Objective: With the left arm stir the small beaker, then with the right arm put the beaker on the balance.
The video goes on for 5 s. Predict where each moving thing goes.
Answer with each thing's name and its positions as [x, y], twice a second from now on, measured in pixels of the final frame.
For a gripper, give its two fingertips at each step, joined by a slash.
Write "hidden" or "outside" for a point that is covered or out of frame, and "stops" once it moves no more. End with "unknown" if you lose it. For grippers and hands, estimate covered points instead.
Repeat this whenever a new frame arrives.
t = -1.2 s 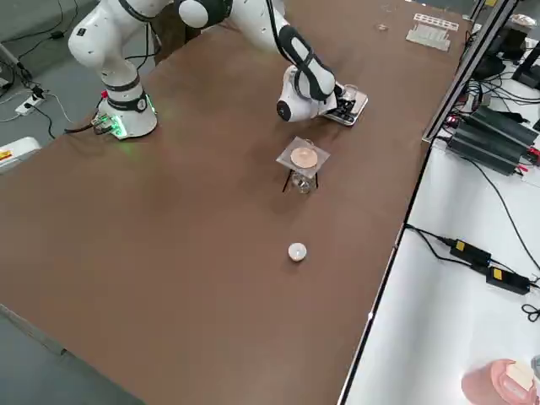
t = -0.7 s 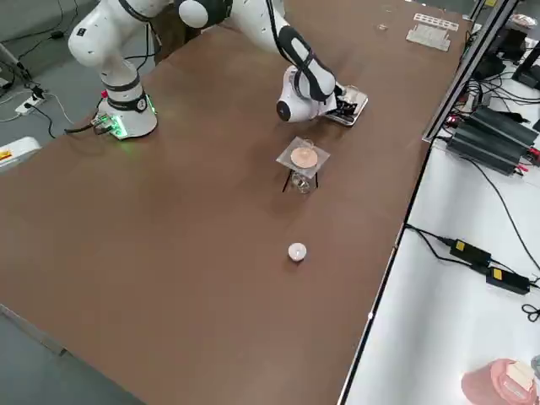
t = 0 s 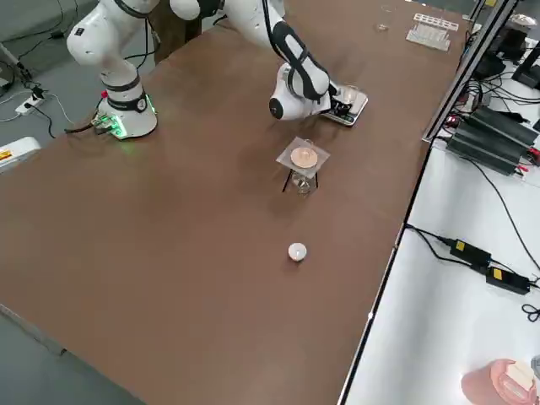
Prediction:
robot's right gripper: [349, 105]/[335, 92] [341, 101]/[327, 88] [346, 92]/[331, 79] [348, 84]/[334, 69] [355, 73]/[345, 55] [354, 69]/[353, 46] [324, 68]/[333, 48] [288, 68]/[304, 51] [267, 56]/[284, 39] [266, 43]/[281, 26] [253, 36]/[272, 20]

